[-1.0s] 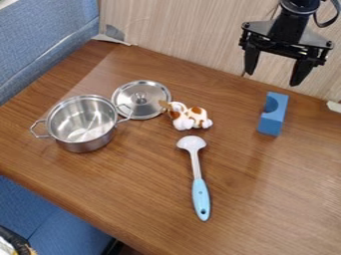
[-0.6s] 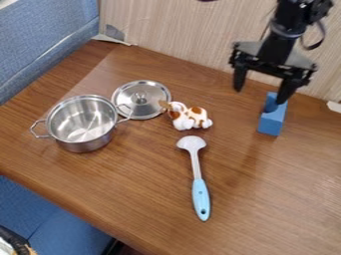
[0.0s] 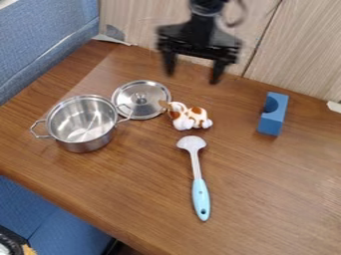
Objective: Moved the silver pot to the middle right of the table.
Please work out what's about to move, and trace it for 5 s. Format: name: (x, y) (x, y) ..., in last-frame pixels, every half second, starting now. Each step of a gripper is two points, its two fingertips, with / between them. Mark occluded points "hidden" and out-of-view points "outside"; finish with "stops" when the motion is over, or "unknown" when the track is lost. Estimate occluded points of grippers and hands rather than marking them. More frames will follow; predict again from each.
silver pot: (82, 123) (82, 123) (82, 123) (83, 124) (94, 126) (90, 123) (76, 105) (97, 79) (178, 79) (211, 111) (243, 143)
black robot gripper: (169, 75)/(213, 84) (118, 94)/(157, 106) (101, 125)/(136, 141) (103, 132)/(133, 146) (117, 136)/(128, 142) (114, 133)/(121, 139) (104, 118)/(113, 123) (130, 91)/(139, 96) (212, 95)/(220, 101) (239, 128)/(247, 136) (266, 162)/(274, 171)

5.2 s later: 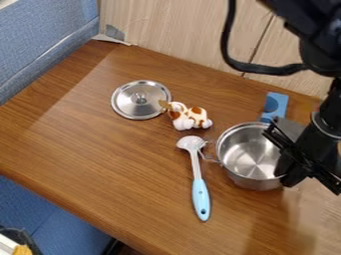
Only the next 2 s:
silver pot: (256, 155) (261, 159) stops
black robot gripper: (277, 175)/(285, 185) (275, 180)/(287, 192) (270, 172)/(296, 194) (258, 142)/(301, 168) (242, 107)/(294, 126)

